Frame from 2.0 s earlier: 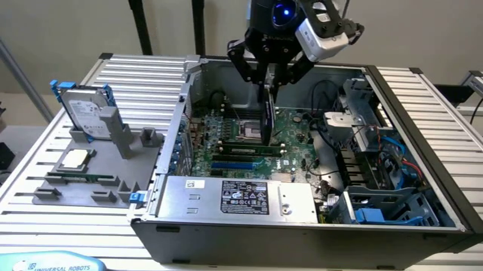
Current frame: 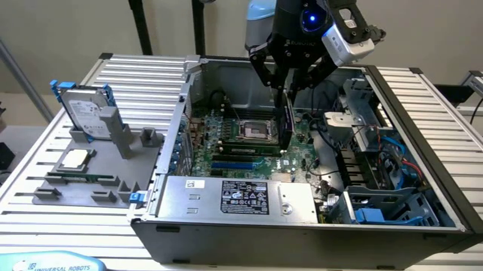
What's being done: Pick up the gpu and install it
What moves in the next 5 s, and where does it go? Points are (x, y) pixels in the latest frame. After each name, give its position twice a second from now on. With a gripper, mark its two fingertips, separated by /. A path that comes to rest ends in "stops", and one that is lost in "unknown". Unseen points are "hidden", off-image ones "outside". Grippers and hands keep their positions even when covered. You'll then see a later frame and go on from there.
gripper: (288, 105)/(278, 105) (288, 105)/(278, 105) (287, 107)/(278, 107) (287, 108)/(278, 109) (286, 110)/(277, 111) (286, 111)/(277, 113) (285, 112)/(277, 115) (285, 113)/(277, 116) (284, 114)/(277, 118) stops

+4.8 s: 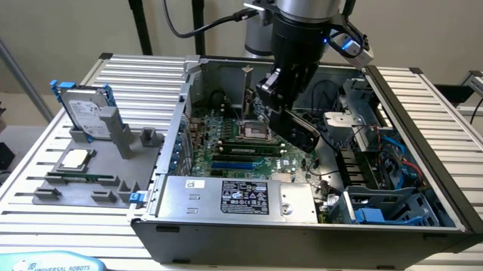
black graphics card: (283, 126) (282, 126) (282, 127) (281, 127) (280, 127) (280, 128) (279, 129) (276, 129) (266, 130) (257, 132) (254, 136)
gripper: (283, 116)/(277, 120) (282, 117)/(277, 122) (282, 119)/(277, 124) (281, 121)/(277, 126) (280, 122)/(278, 128) (279, 123)/(278, 129) (279, 123)/(278, 130) (277, 124)/(277, 130) (266, 125)/(266, 131) (258, 127)/(257, 134) (255, 131)/(254, 138)

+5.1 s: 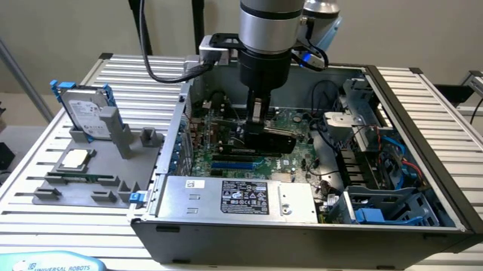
black graphics card: (253, 137) (247, 140) (242, 143) (237, 146) (234, 147) (233, 147) stops
gripper: (254, 132)/(253, 139) (253, 137)/(252, 143) (248, 140)/(247, 147) (239, 143)/(239, 150) (235, 143)/(235, 150) (235, 143)/(234, 150) stops

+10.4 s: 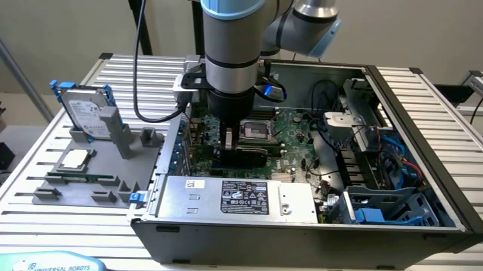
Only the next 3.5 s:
gripper: (229, 153)/(229, 159) (229, 153)/(229, 159) (229, 153)/(229, 160) (229, 154)/(228, 160) (229, 154)/(228, 160) (229, 148)/(228, 160) (229, 141)/(229, 152) (230, 133)/(229, 145)

